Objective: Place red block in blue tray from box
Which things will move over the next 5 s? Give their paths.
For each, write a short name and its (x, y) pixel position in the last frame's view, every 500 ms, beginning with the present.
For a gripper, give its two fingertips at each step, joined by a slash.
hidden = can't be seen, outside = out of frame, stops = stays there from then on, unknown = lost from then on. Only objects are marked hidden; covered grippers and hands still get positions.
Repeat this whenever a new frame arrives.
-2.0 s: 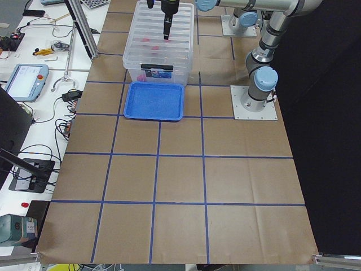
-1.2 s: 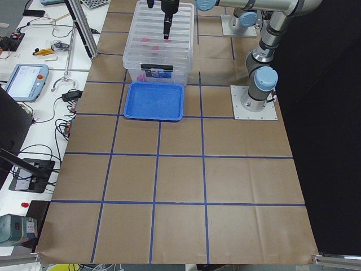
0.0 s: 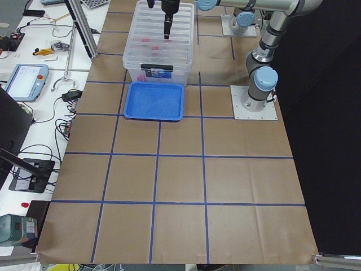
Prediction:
clear plastic box lid: (161, 33) (161, 33) (161, 33) (161, 32) (161, 32) (162, 28) (162, 25) (163, 23) (163, 20) (164, 18) (164, 16)
robot's left gripper: (167, 39)/(168, 27) (167, 43)/(168, 31) (167, 52)/(168, 39) (164, 49)/(165, 36) (166, 44)/(167, 32) (168, 45)/(170, 33) (169, 42)/(177, 31) (167, 40)/(179, 32) (164, 40)/(180, 35) (165, 43)/(181, 38) (167, 44)/(182, 39)
robot's right gripper: outside outside (175, 0)/outside (177, 4)/outside (176, 3)/outside (175, 0)/outside outside outside outside outside outside

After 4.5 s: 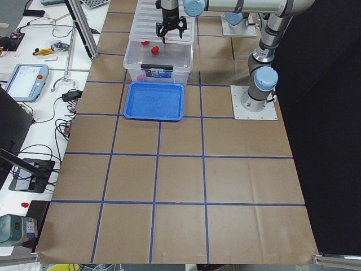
robot's left gripper: (165, 43)/(181, 38) (167, 44)/(182, 39) (165, 44)/(181, 41) (160, 45)/(177, 44) (156, 49)/(171, 49) (150, 57)/(165, 57) (151, 66)/(164, 67) (153, 71)/(166, 71) (157, 74)/(163, 73) (157, 68)/(162, 68) (154, 55)/(160, 55)

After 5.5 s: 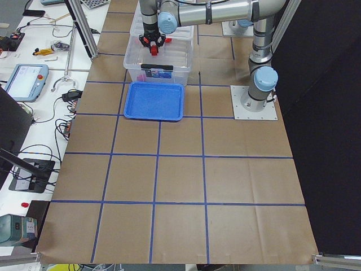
clear plastic box lid: (164, 15) (164, 15) (164, 15) (164, 15) (164, 15) (164, 15) (164, 15) (164, 18) (163, 20) (163, 22) (163, 24)
red block: (154, 50) (154, 66) (155, 82) (156, 94) (158, 99) stops
robot's left gripper: (152, 52)/(158, 52) (148, 71)/(154, 71) (151, 87)/(157, 87) (156, 98)/(161, 98) (154, 100)/(164, 100) (150, 92)/(165, 91) (153, 73)/(169, 71) (157, 52)/(173, 47) (160, 48)/(170, 38) (161, 45)/(164, 34) (162, 45)/(164, 34)

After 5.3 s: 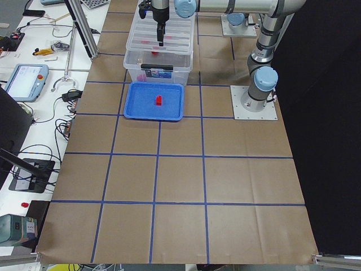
clear plastic box lid: (162, 25) (162, 25) (162, 25) (162, 25) (162, 26) (162, 28) (161, 30) (161, 31) stops
robot's right gripper: outside outside outside outside (179, 1)/outside (179, 3)/outside (179, 5)/(179, 2) (179, 6)/(178, 4) (178, 5)/(177, 2) outside outside

